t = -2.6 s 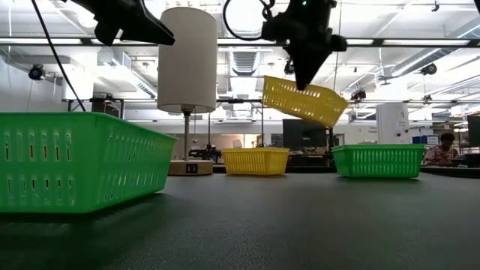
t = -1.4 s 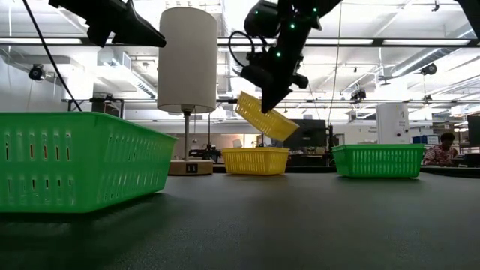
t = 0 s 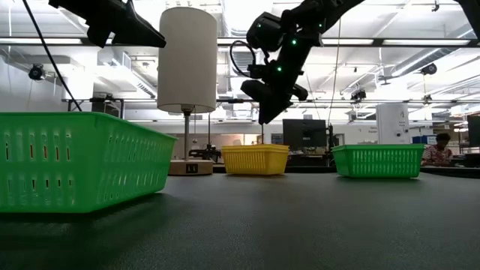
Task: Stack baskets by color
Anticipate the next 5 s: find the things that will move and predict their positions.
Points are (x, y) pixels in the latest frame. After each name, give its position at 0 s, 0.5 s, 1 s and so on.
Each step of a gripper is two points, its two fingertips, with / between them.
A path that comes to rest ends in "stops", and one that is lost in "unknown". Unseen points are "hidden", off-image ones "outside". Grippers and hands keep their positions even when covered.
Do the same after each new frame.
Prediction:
green plastic basket: (77, 161) (77, 161) (77, 161) (77, 161) (77, 161) (77, 161) (108, 160) (163, 137) (235, 108) (301, 100) (351, 111)
left gripper: (165, 45)/(164, 38) (170, 40)/(170, 34) (176, 34)/(176, 30) (177, 33)/(177, 29) (178, 32)/(178, 28) (179, 32)/(179, 28) (179, 30)/(179, 27) stops
right gripper: (260, 124)/(266, 123) (266, 107)/(268, 104) (272, 90)/(270, 85) (236, 109)/(228, 98) (190, 136)/(175, 120) (144, 164)/(122, 141) (148, 157)/(138, 146) (184, 131)/(180, 125) (241, 100)/(238, 95) (296, 92)/(293, 88) (343, 104)/(341, 100)

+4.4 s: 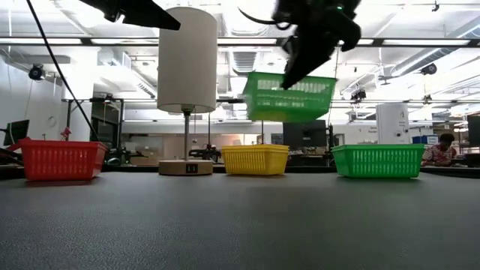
green plastic basket: (289, 97) (347, 110) (367, 118) (369, 127) (371, 136) (373, 140) (373, 141) (375, 157) stops
left gripper: (179, 29)/(180, 24) (179, 29)/(180, 24) (179, 29)/(180, 24) (179, 29)/(180, 24) (179, 29)/(180, 25) (179, 29)/(180, 25) (179, 29)/(180, 25) (179, 30)/(180, 25) (179, 32)/(179, 28) (179, 32)/(179, 28) (136, 35)/(142, 28)
right gripper: (285, 89)/(282, 86) (339, 102)/(337, 98) (358, 113)/(356, 109) (360, 121)/(359, 117) (363, 129)/(362, 125) (359, 122)/(357, 119) (329, 106)/(327, 103) (331, 124)/(329, 121) (319, 106)/(317, 103) (301, 65)/(299, 60) (299, 50)/(296, 45)

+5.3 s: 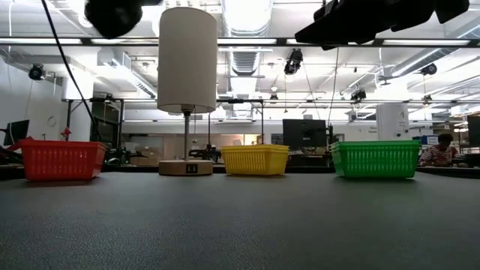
red plastic basket: hidden hidden hidden hidden hidden hidden (17, 94) (67, 83) (90, 92) (72, 120) (66, 132)
left gripper: (111, 36)/(120, 29) (37, 27)/(64, 27) outside outside outside outside (0, 69)/(0, 66) (55, 71)/(57, 67) (85, 88)/(87, 85) (72, 115)/(74, 112) (68, 128)/(71, 125)
right gripper: (297, 41)/(295, 35) (302, 39)/(299, 33) (304, 37)/(302, 30) (305, 36)/(303, 29) (305, 37)/(304, 30) (307, 41)/(305, 33) (321, 43)/(318, 36) (334, 47)/(333, 30) (338, 50)/(337, 27) stops

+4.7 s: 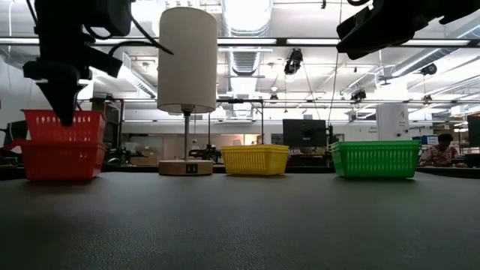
red plastic basket: (65, 130) (67, 133) (70, 135) (68, 156) stops
left gripper: (67, 126)/(69, 123) (69, 129)/(72, 126) (70, 131)/(76, 126) (128, 100)/(127, 93) (128, 67)/(126, 64) (125, 66)/(123, 63) (125, 66)/(124, 63) (128, 66)/(126, 63) stops
right gripper: (338, 51)/(337, 28) (339, 52)/(338, 29) (341, 59)/(339, 33) (335, 62)/(340, 40) (343, 62)/(361, 46) (369, 50)/(390, 42) (379, 46)/(401, 40) stops

